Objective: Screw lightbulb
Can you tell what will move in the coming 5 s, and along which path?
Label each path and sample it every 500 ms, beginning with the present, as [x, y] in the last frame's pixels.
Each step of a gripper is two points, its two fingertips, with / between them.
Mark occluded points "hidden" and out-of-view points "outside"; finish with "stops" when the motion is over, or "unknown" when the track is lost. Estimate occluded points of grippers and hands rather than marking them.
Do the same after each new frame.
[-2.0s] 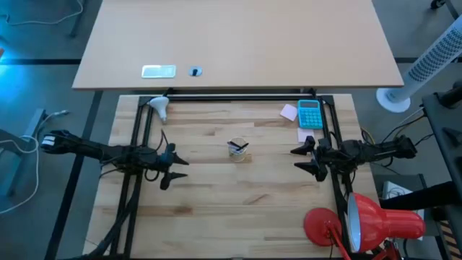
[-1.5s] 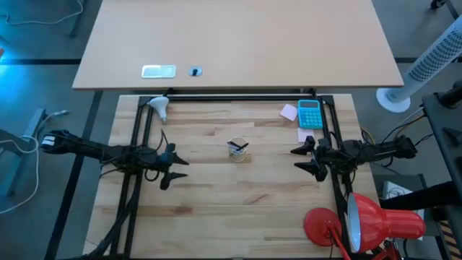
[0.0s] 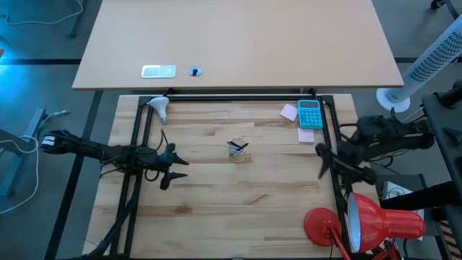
robot's right gripper: [336, 191]/[318, 180] [340, 190]/[327, 183] [357, 196]/[339, 190] [355, 205]/[335, 198] [378, 230]/[356, 228] [382, 249]/[358, 246] [382, 259]/[357, 256] outside/[366, 258] outside outside outside

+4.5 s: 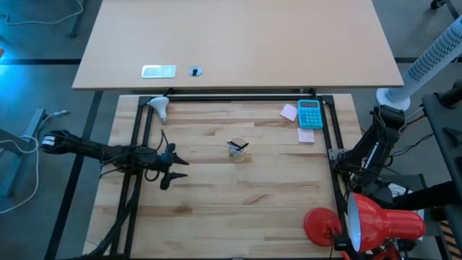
red desk lamp: [363, 228] [365, 227] [365, 227] [367, 227] [355, 221] [336, 198] [315, 169] [297, 141] [279, 133] [263, 134] [253, 133]
robot's right gripper: outside outside outside outside outside [354, 239]/[352, 239] [303, 194]/[302, 193] [277, 155]/[276, 153] [262, 172]/[260, 170] [254, 165]/[251, 161] [245, 148]/[241, 137]

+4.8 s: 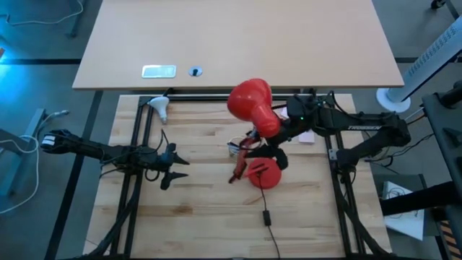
robot's left gripper: [189, 165]/[188, 175] [190, 165]/[188, 175] [188, 146]/[184, 153] [205, 144]/[202, 153] [212, 167]/[201, 177] [225, 155]/[226, 169] [236, 159]/[239, 173] [236, 151]/[240, 164] [237, 140]/[241, 153] [246, 141]/[250, 154] [243, 144]/[245, 152]
robot's right gripper: [245, 154]/[241, 145] [249, 150]/[245, 139] [273, 153]/[271, 142] [292, 140]/[293, 129] [290, 138]/[292, 128] [291, 136]/[294, 126] stops

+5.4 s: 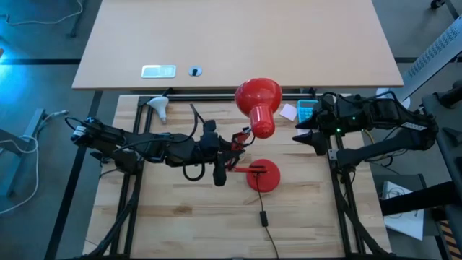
red desk lamp: [257, 133] [241, 132] [220, 112] [233, 131] [240, 151] [232, 150] [240, 159] [260, 178] [290, 186] [299, 199] [269, 188]
robot's left gripper: [245, 148]/[245, 150] [229, 144]/[230, 146] [205, 121]/[206, 122] [217, 140]/[218, 142] [217, 164]/[217, 166] [207, 165]/[207, 168] [204, 195]/[203, 198] [216, 195]/[216, 198] [248, 197]/[247, 199] [252, 211]/[251, 214] [213, 205]/[213, 209]
robot's right gripper: [294, 138]/[296, 127] [293, 137]/[296, 126] [293, 137]/[296, 126] [293, 136]/[296, 125] [293, 136]/[296, 125] [293, 136]/[296, 126] [295, 139]/[298, 128] [295, 139]/[298, 128] [303, 144]/[306, 132] stops

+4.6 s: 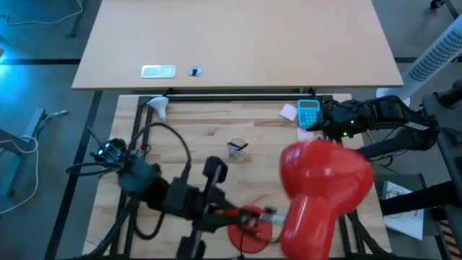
red desk lamp: [300, 203] [261, 184] [276, 215] [276, 227] [254, 210] [249, 226] [265, 251] [227, 252] [204, 177] [204, 157] [208, 154]
robot's left gripper: [246, 217]/[245, 220] [204, 206]/[203, 209] [208, 241]/[207, 245] [202, 252]/[201, 256] [200, 229]/[199, 233] [200, 212]/[199, 215] outside outside [186, 195]/[187, 198] [184, 151]/[186, 153] [198, 126]/[199, 128]
robot's right gripper: [305, 144]/[307, 131] [305, 144]/[307, 130] [305, 145]/[307, 130] [307, 145]/[309, 131] [307, 145]/[309, 131] [307, 145]/[309, 131] [305, 146]/[306, 131] [308, 149]/[310, 137] [300, 152]/[300, 142] [301, 163]/[300, 152] [304, 166]/[303, 155]

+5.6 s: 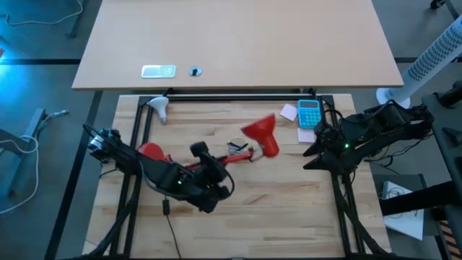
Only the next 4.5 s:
red desk lamp: [213, 150] [213, 159] [213, 168] [213, 174] [213, 174] [214, 169] stops
robot's left gripper: [228, 157]/[229, 158] [239, 171]/[239, 173] [244, 181]/[243, 183] [243, 186]/[242, 190] [241, 187]/[239, 197] [238, 176]/[240, 190] [231, 175]/[235, 186] [226, 177]/[230, 187] stops
robot's right gripper: [305, 167]/[304, 156] [302, 162]/[302, 149] [290, 172]/[291, 156] [279, 180]/[277, 166] [275, 182]/[273, 174] [274, 163]/[274, 162] [271, 161]/[271, 160] [265, 163]/[265, 160] [273, 157]/[274, 149] [273, 164]/[273, 159]

